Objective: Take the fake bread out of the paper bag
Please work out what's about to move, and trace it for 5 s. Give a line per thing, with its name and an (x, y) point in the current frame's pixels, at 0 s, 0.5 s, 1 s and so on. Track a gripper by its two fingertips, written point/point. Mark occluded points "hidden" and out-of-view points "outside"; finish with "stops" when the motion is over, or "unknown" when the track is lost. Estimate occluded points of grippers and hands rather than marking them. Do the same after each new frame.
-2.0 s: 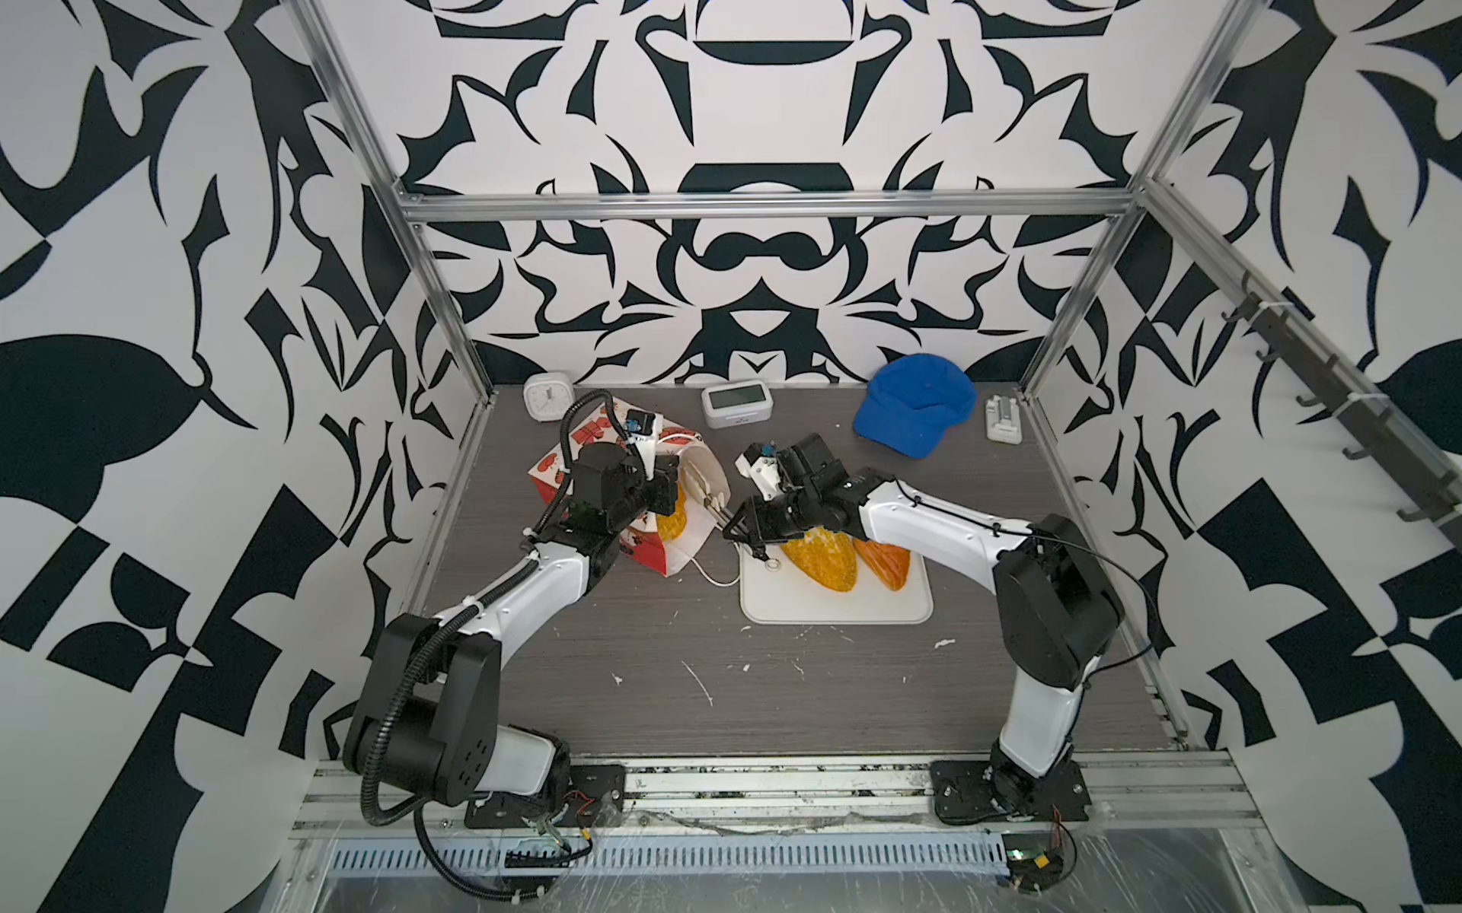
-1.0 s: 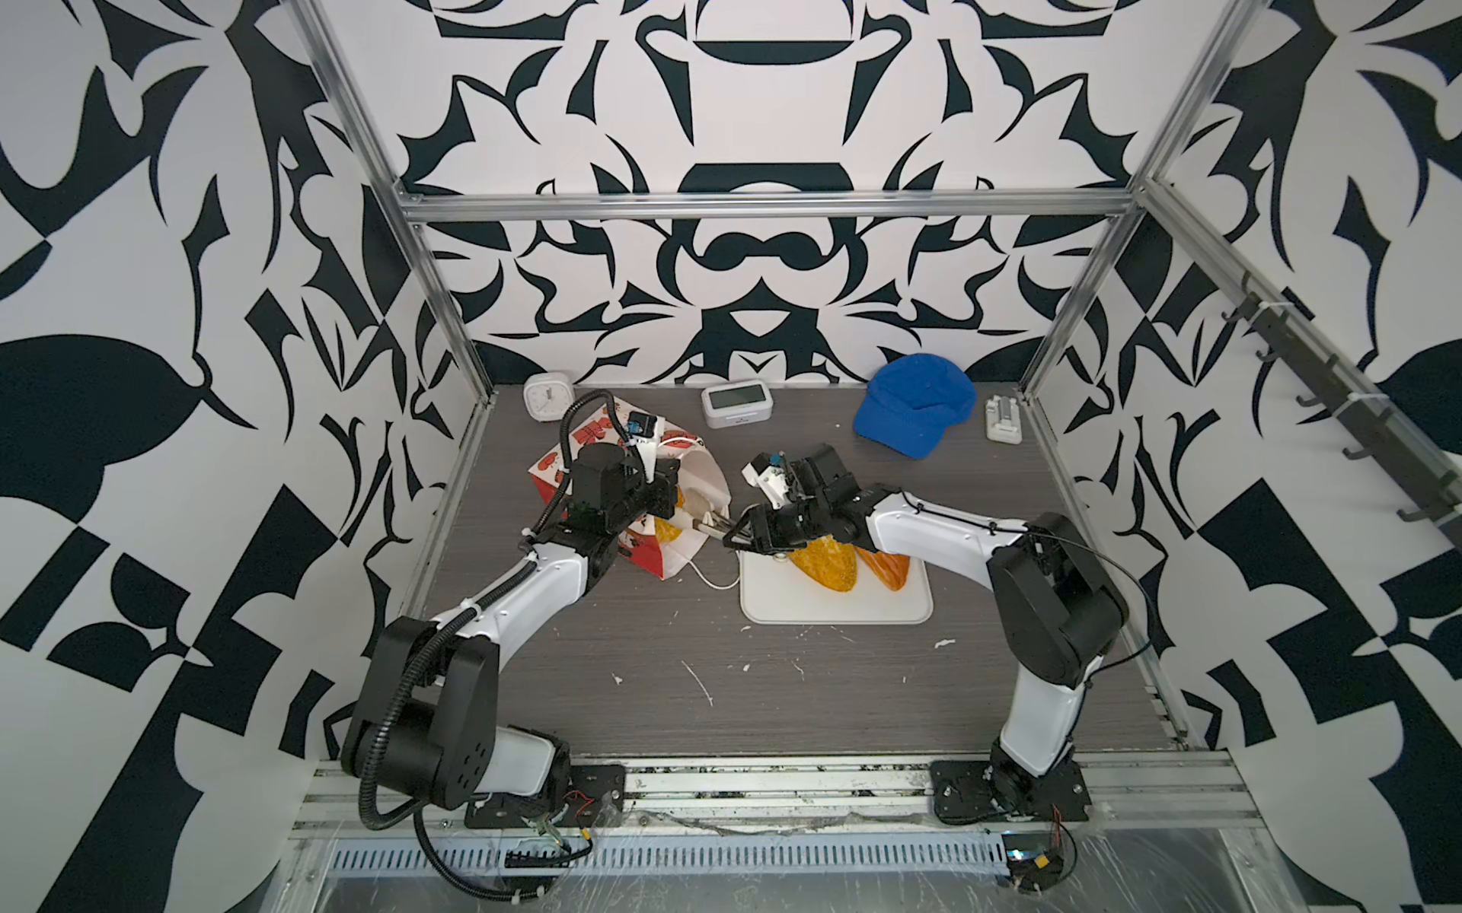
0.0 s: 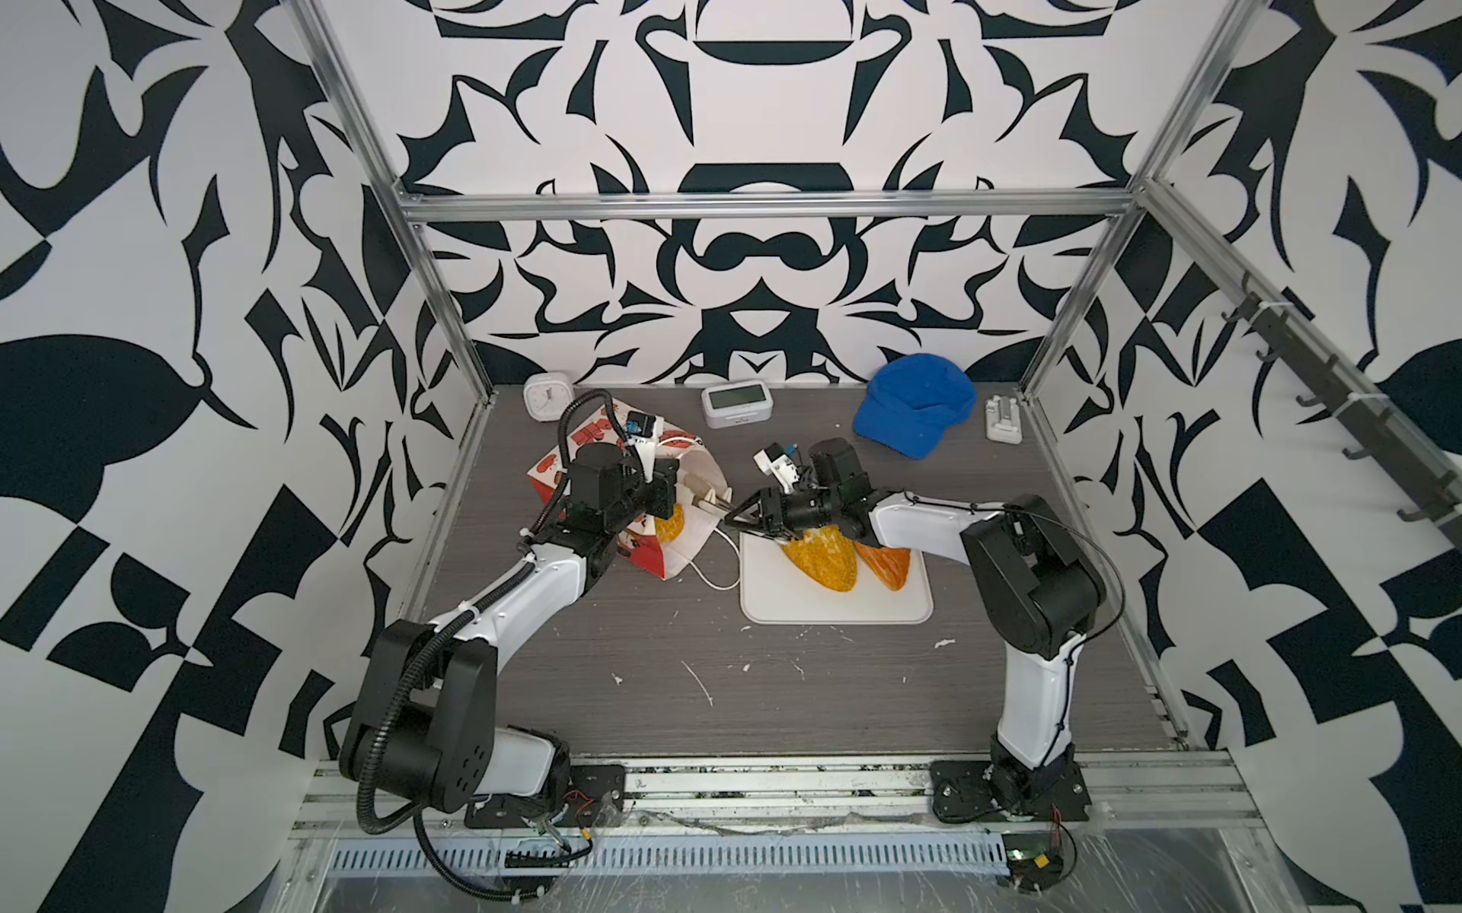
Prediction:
metal tongs with white tips: (726, 511) (724, 518) (722, 523) (716, 530) (713, 526) (717, 533) (731, 528) (755, 539) (784, 540) (811, 543) (841, 580)
ring-shaped orange bread: (653, 504) (653, 504) (653, 504) (652, 503) (646, 500) (646, 502) (656, 502) (679, 510) (706, 506) (731, 502) (765, 541)
robot's right gripper: (726, 521)/(736, 527) (724, 529)/(734, 535) (723, 535)/(731, 541) (714, 542)/(721, 548) (711, 536)/(714, 540) (715, 544)/(717, 547) (730, 537)/(733, 540) (756, 550)/(761, 552) (788, 551)/(794, 553) (815, 556)/(821, 557) (844, 594)/(852, 595)

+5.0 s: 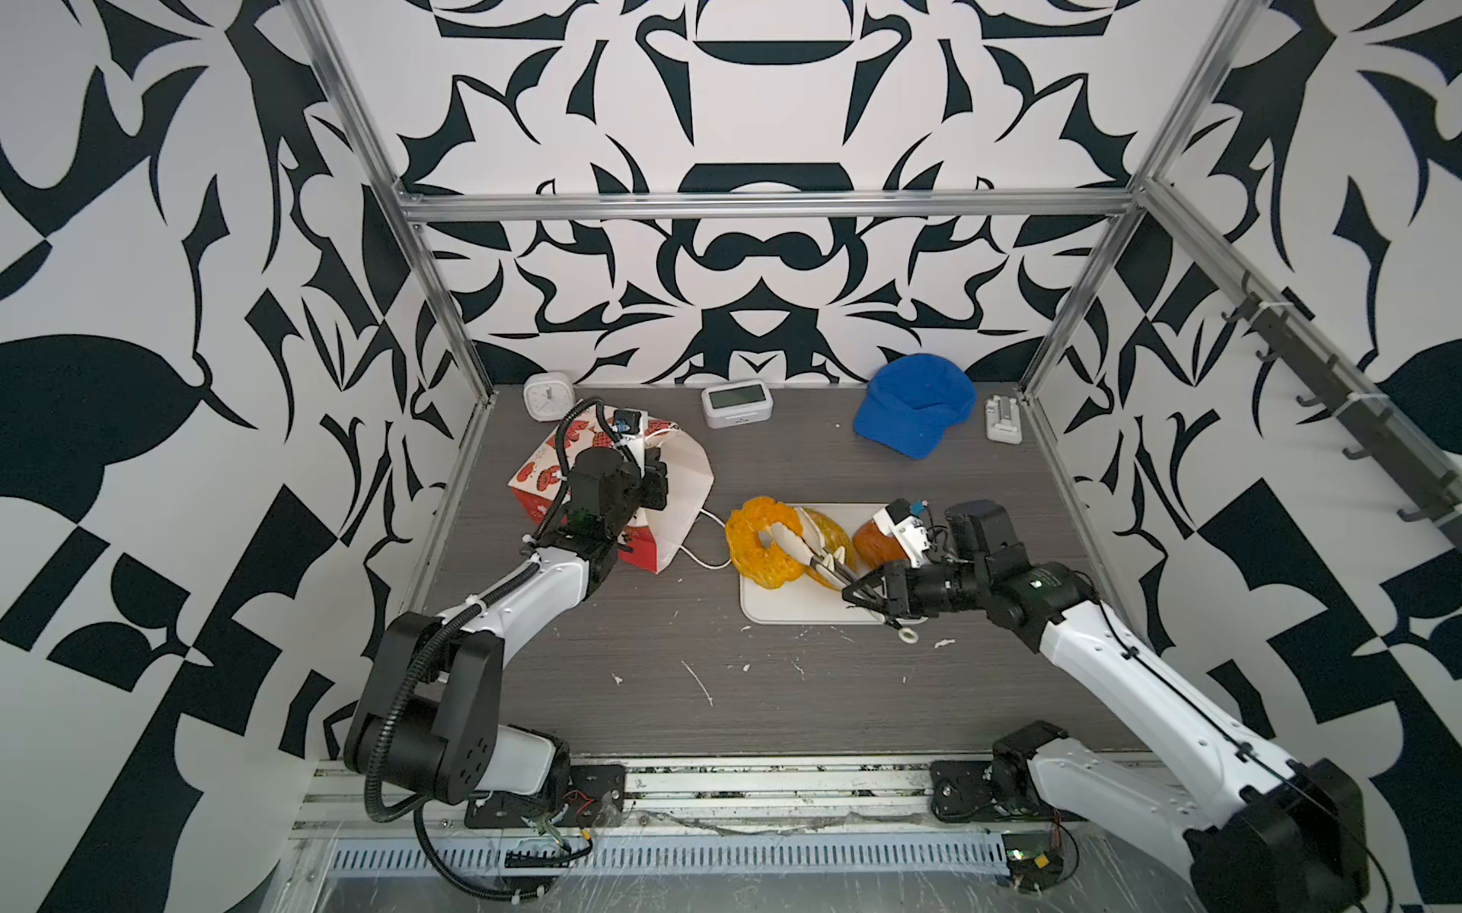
metal tongs with white tips: (841, 580) (852, 607) (857, 609) (860, 609) (863, 604) (873, 583) (816, 554) (740, 530) (724, 524) (713, 523) (708, 527)
ring-shaped orange bread: (765, 541) (779, 573) stops
robot's right gripper: (844, 594)/(852, 595) (856, 622)/(864, 623) (863, 626)/(873, 626) (866, 625)/(877, 625) (867, 617)/(881, 617) (875, 600)/(889, 598) (824, 567)/(835, 564) (740, 539)/(748, 536) (720, 533)/(728, 533) (712, 533)/(720, 534) (710, 539)/(718, 541)

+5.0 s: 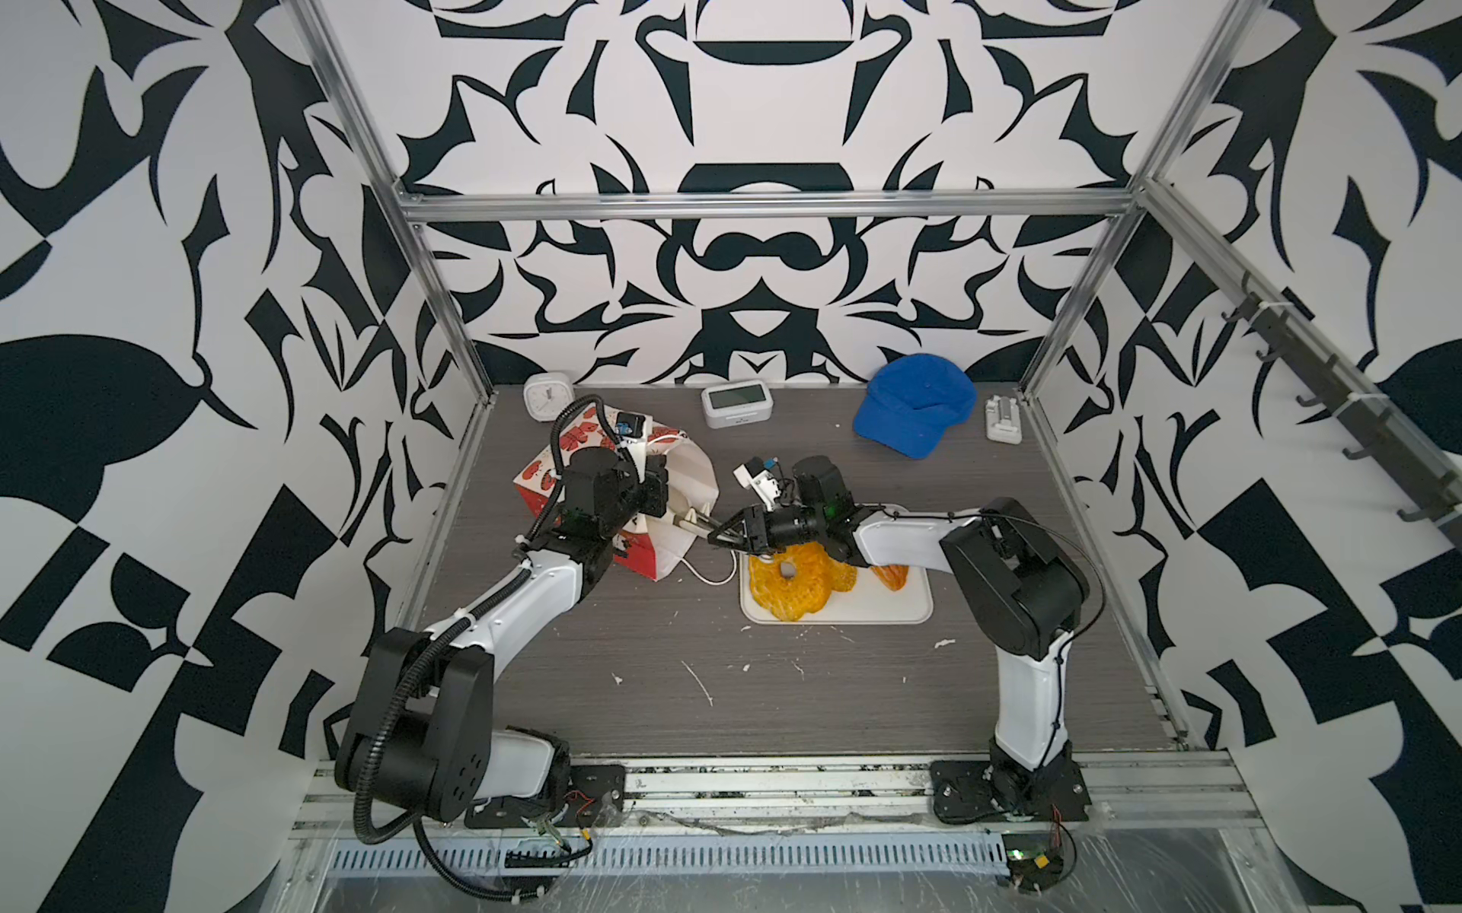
metal tongs with white tips: (708, 527) (710, 528) (720, 514) (713, 525) (699, 525) (703, 518) (707, 510) (734, 511) (766, 508) (816, 510) (877, 543)
small pale bread roll: hidden hidden hidden hidden hidden hidden hidden (672, 498) (697, 488) (749, 479) (818, 504)
robot's right gripper: (710, 539)/(718, 541) (711, 537)/(720, 539) (716, 527)/(725, 529) (714, 536)/(722, 539) (702, 537)/(710, 540) (699, 541)/(704, 543) (706, 529)/(712, 530) (737, 525)/(743, 526) (766, 522)/(772, 523) (816, 524)/(824, 523) (878, 560)/(889, 557)

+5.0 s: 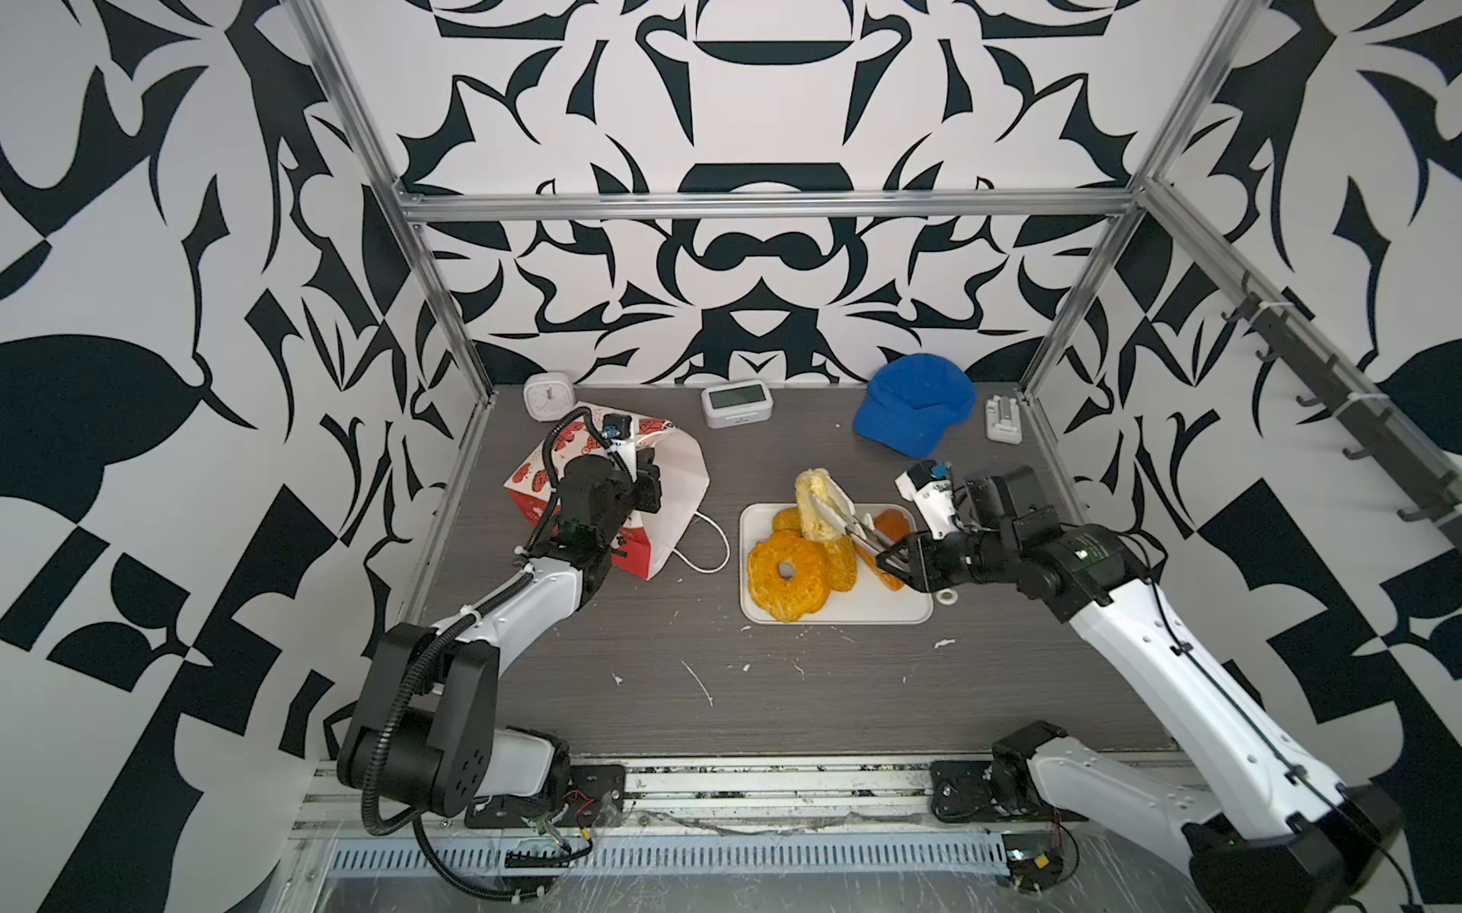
metal tongs with white tips: (877, 543) (932, 573) (937, 589) (917, 593) (893, 589) (880, 584) (859, 577) (792, 554) (741, 535) (716, 521) (690, 507)
small pale bread roll: (818, 504) (882, 534) (893, 555) (881, 562) (867, 565) stops
robot's right gripper: (878, 560)/(889, 557) (929, 592)/(943, 590) (934, 608)/(949, 606) (910, 607)/(924, 606) (886, 607)/(899, 607) (875, 606)/(889, 606) (881, 596)/(894, 595) (811, 565)/(822, 562) (733, 544)/(742, 542) (703, 536)/(712, 536) (686, 518)/(695, 519)

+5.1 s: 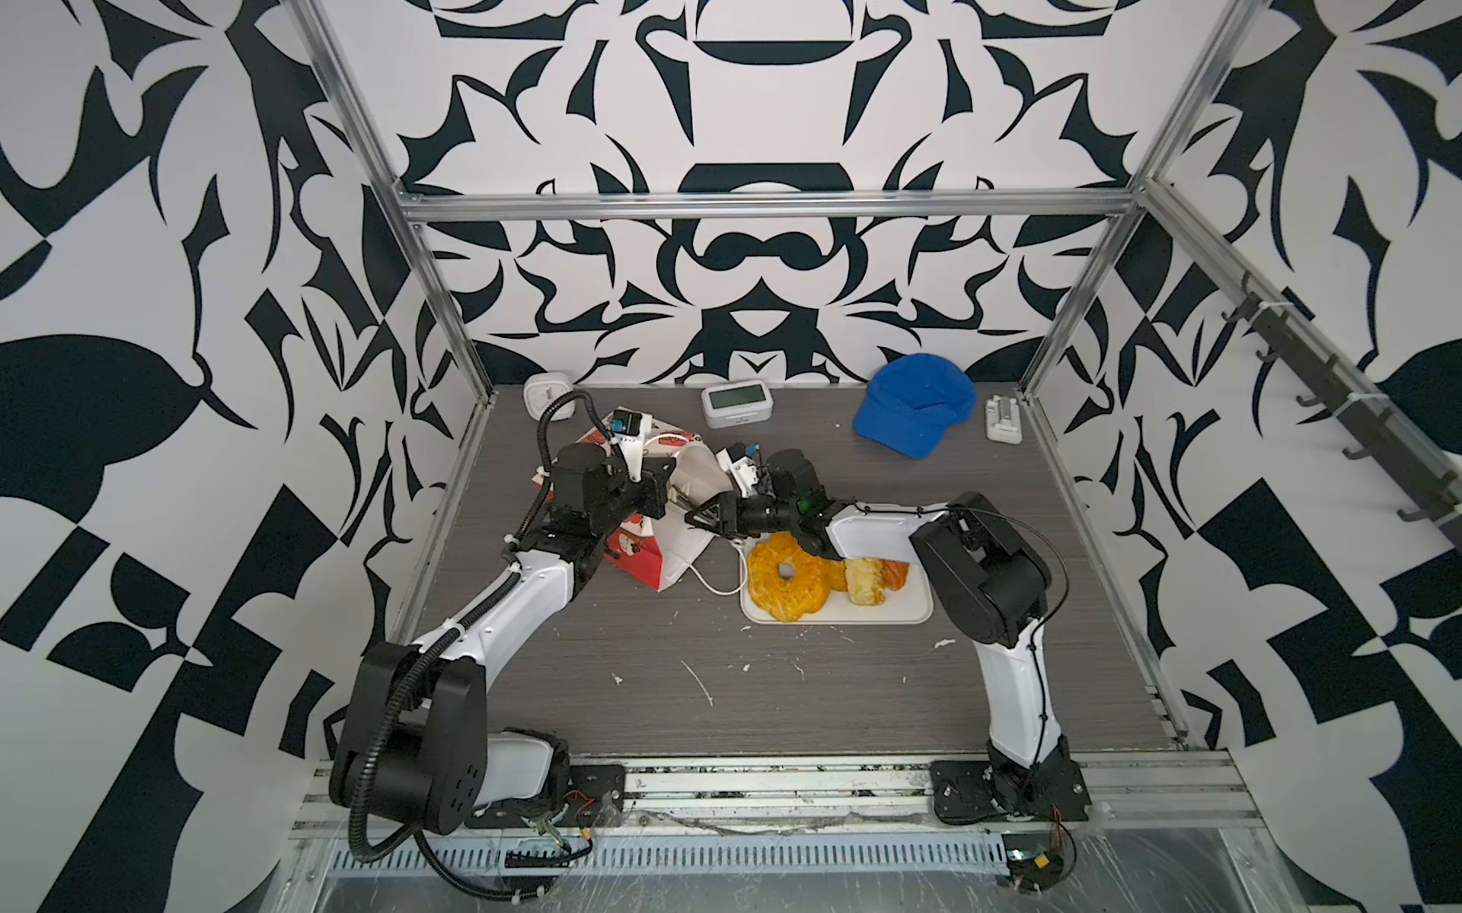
red and white paper bag: (635, 493) (636, 490) (637, 487) (632, 483) (633, 488) (627, 488) (620, 486) (615, 483) (607, 481) (599, 478) (594, 475)
metal tongs with white tips: (685, 504) (680, 500) (675, 496) (667, 493) (669, 501) (685, 505) (707, 515) (721, 513) (729, 525) stops
yellow oval bread: hidden hidden hidden hidden hidden hidden hidden (656, 486) (658, 498) (656, 517) (651, 511)
robot's left gripper: (673, 462)/(674, 462) (674, 459)/(675, 460) (674, 461)/(675, 461) (673, 459)/(674, 459) (671, 463)/(672, 463) (662, 454)/(663, 455) (654, 449)/(655, 449) stops
robot's right gripper: (685, 518)/(694, 520) (685, 518)/(695, 520) (676, 510)/(685, 513) (665, 507)/(672, 510) (669, 516)/(676, 518) (684, 512)/(690, 515) (706, 531)/(713, 533) (724, 526)/(731, 529) (733, 539)/(739, 542) (728, 549)/(734, 553) (721, 541)/(727, 545)

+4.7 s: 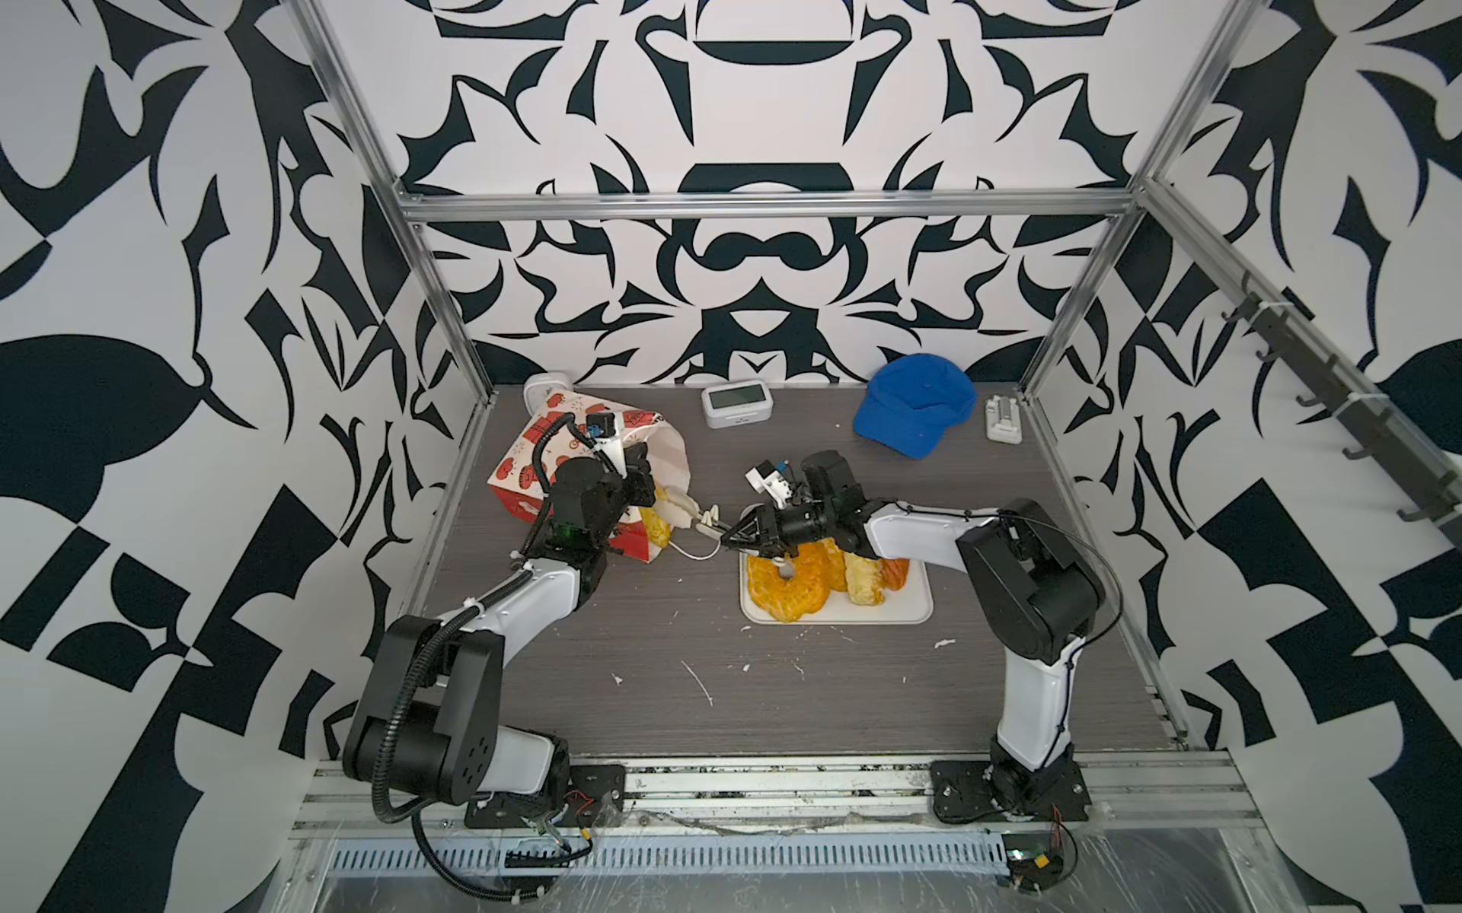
metal tongs with white tips: (722, 532) (722, 532) (722, 532) (722, 530) (725, 526) (730, 521) (731, 520) (729, 524) (730, 525) (743, 523) (783, 525)
yellow oval bread: (651, 511) (651, 511) (660, 507) (660, 507) (662, 508) (662, 513) (662, 514) (664, 512) (666, 512) (676, 509) (713, 502)
robot's right gripper: (722, 542)/(727, 545) (721, 542)/(727, 545) (724, 546)/(732, 551) (724, 545)/(733, 548) (726, 539)/(735, 542) (734, 537)/(743, 541) (734, 532)/(743, 536) (732, 539)/(742, 543) (732, 539)/(738, 542) (745, 531)/(751, 533) (791, 537)/(798, 539)

